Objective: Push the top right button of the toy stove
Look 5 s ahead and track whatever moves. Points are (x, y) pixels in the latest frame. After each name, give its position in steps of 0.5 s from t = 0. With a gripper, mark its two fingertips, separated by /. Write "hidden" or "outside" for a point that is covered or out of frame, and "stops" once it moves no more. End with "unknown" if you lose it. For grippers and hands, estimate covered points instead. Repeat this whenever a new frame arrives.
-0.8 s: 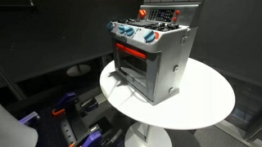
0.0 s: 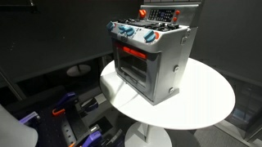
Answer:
black robot gripper: outside outside outside outside outside outside (165, 7)/(168, 7) (172, 10)/(175, 11) (176, 12)/(179, 13) (176, 12)/(179, 13) (173, 7)/(176, 7)

